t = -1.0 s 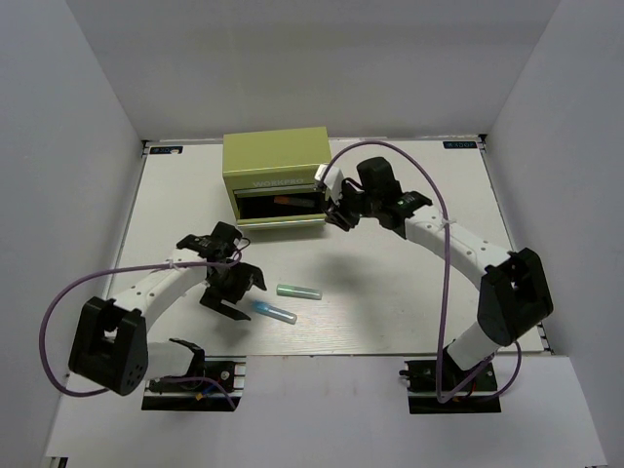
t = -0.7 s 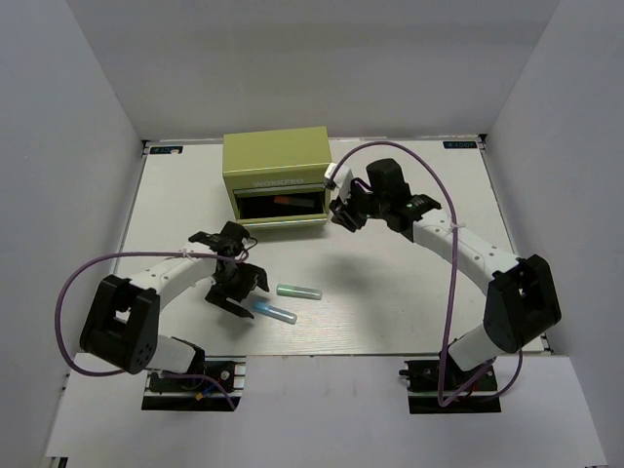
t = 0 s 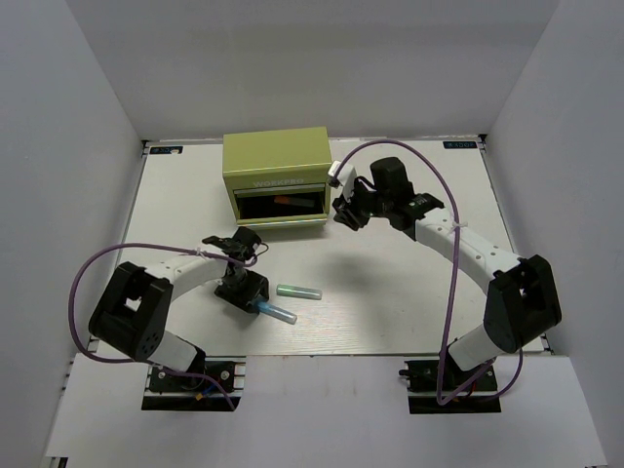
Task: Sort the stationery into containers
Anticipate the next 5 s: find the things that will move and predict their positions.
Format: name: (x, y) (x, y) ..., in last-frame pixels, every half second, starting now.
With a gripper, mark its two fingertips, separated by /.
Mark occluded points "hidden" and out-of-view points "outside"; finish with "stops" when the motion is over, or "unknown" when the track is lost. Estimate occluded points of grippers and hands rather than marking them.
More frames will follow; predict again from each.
blue highlighter: (275, 312) (277, 284) (283, 248) (292, 209) (292, 207) (292, 211) (292, 211) (292, 211) hidden hidden hidden
robot's left gripper: (257, 312)/(266, 298) (258, 301)/(264, 294) (267, 245)/(271, 236) (275, 210)/(276, 201) (277, 212)/(277, 192) (281, 211)/(284, 195) (240, 272)/(263, 252) (216, 288)/(241, 268) (216, 298)/(240, 277) (219, 292)/(243, 271) (220, 290)/(243, 269)
robot's right gripper: (334, 218)/(340, 207) (336, 220)/(342, 208) (346, 223)/(346, 223) (355, 226)/(355, 226) (352, 234)/(357, 224) (343, 266)/(341, 243) (308, 300)/(303, 278) (295, 291)/(294, 283) (297, 258)/(296, 251) (280, 203)/(280, 196) (285, 205)/(285, 194)

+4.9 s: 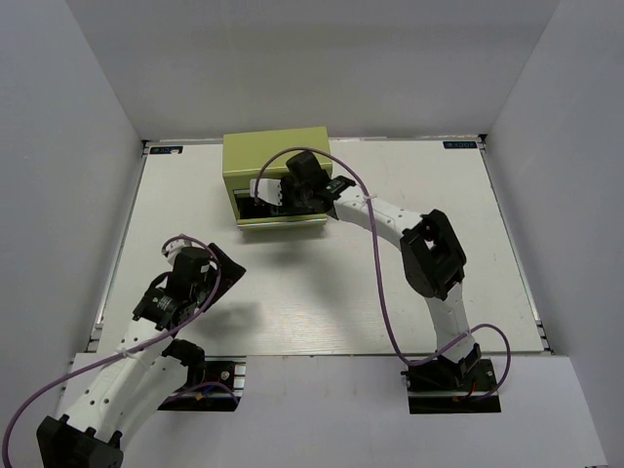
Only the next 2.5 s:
green toolbox drawer: (281, 211) (281, 211) (280, 206) (279, 197) stops
robot's left gripper: (219, 291)/(242, 269) (222, 289)/(244, 268) (221, 290)/(244, 268) (221, 291)/(244, 269) (224, 283)/(247, 263) (238, 256)/(263, 244)
robot's right gripper: (285, 204)/(285, 192) (285, 225)/(285, 225) (284, 231)/(284, 231) (285, 205)/(285, 205) (295, 225)/(297, 215) (329, 204)/(350, 181)

